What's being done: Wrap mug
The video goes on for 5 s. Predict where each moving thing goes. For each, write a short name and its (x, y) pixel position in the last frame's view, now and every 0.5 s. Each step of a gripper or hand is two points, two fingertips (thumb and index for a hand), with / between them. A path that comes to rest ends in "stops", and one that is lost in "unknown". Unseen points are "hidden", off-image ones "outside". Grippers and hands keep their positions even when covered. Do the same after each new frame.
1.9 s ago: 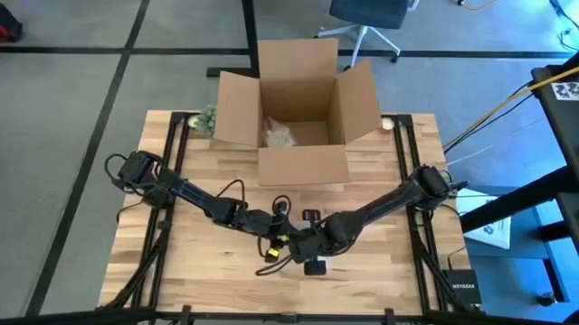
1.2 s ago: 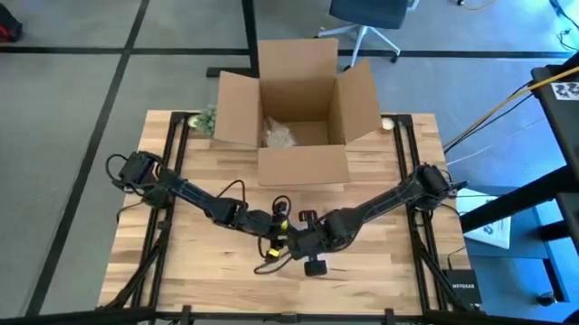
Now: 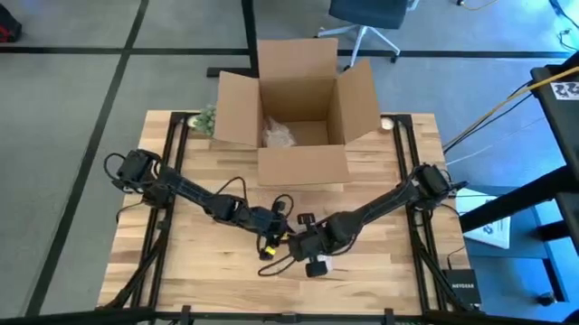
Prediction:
bubble-wrapped mug: (311, 247) (308, 243) (305, 239) stops
right gripper: (291, 238)/(293, 246) (289, 237)/(291, 245) (287, 235)/(289, 243) (285, 234)/(287, 241) (287, 232)/(288, 239) (289, 231)/(290, 238) (292, 228)/(293, 237) (292, 227)/(293, 237) (294, 227)/(295, 236) (290, 230)/(291, 239) (290, 230)/(291, 239)

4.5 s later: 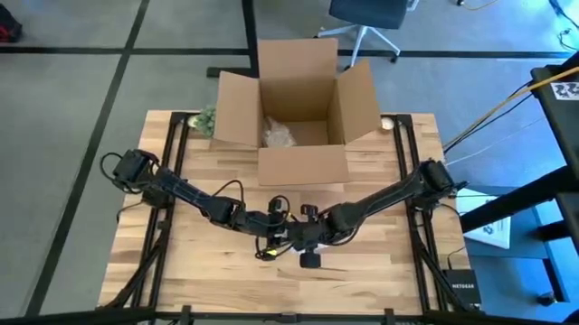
bubble-wrapped mug: (308, 237) (308, 237) (308, 236) (307, 236) (306, 237) (304, 237) (302, 235) (302, 234) (303, 235) (302, 239) (293, 239)
left gripper: (301, 227)/(299, 238) (301, 227)/(299, 238) (300, 227)/(298, 239) (298, 228)/(296, 240) (296, 229)/(295, 240) (294, 231)/(293, 241) (292, 233)/(290, 242) (284, 231)/(281, 240) (278, 229)/(275, 240) (269, 232)/(267, 243) (256, 233)/(253, 244)
right gripper: (290, 230)/(291, 239) (290, 230)/(291, 239) (293, 229)/(294, 238) (295, 228)/(297, 239) (298, 228)/(300, 240) (296, 231)/(299, 244) (293, 232)/(295, 245) (291, 234)/(293, 243) (292, 236)/(294, 242) (293, 241)/(295, 247) (290, 245)/(292, 251)
hand on the left: outside outside outside outside (188, 61)/(190, 73) (257, 50)/(253, 62) (350, 28)/(343, 39) outside outside outside outside
hand on the right: outside outside outside outside (240, 7)/(244, 12) (245, 18)/(249, 26) outside (304, 3)/(299, 7) (315, 29)/(312, 36) (339, 29)/(344, 34) (363, 12)/(364, 17)

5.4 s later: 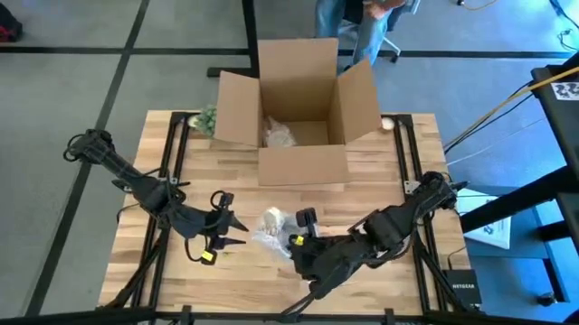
bubble-wrapped mug: (280, 231) (283, 166) (286, 101) (285, 108) (285, 112) (285, 117) (286, 124) (287, 132) (287, 134) stops
open cardboard box: (299, 114) (299, 114) (299, 114) (302, 118) (303, 119) (302, 121) (301, 123) stops
whitish bubble-wrap bundle: (279, 136) (279, 136) (279, 136) (280, 140) (280, 142) (279, 144) (278, 147) stops
wheeled office chair: (370, 19) (374, 17) (377, 14) (377, 13) (367, 14) (354, 16) (343, 18) (332, 20) (322, 21) (317, 22) (316, 22)
left gripper: (249, 230)/(246, 242) (251, 226)/(248, 238) (252, 222)/(250, 234) (252, 222)/(250, 234) (252, 222)/(250, 234) (252, 222)/(250, 234) (252, 222)/(250, 234) (252, 222)/(250, 234) (252, 222)/(250, 234) (250, 221)/(248, 230) (247, 218)/(246, 223)
right gripper: (287, 241)/(289, 246) (285, 172)/(286, 177) (284, 103)/(283, 108) (282, 107)/(281, 113) (282, 109)/(280, 115) (284, 110)/(281, 117) (286, 110)/(281, 121) (289, 111)/(281, 125) (287, 121)/(282, 138) (294, 142)/(293, 162) (308, 171)/(310, 192)

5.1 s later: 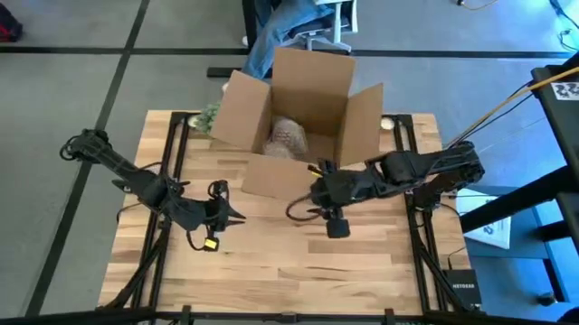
left gripper: (246, 218)/(245, 222) (234, 209)/(233, 213) (223, 200)/(222, 203) (220, 191)/(219, 194) (225, 191)/(224, 194) (227, 190)/(227, 192) (228, 187)/(227, 190) (227, 191)/(226, 194) (225, 180)/(224, 183) stops
right gripper: (310, 177)/(313, 198) (320, 196)/(322, 210) (331, 215)/(332, 222) (346, 218)/(347, 220) (343, 203)/(344, 205) (348, 192)/(348, 195) (357, 185)/(357, 188) stops

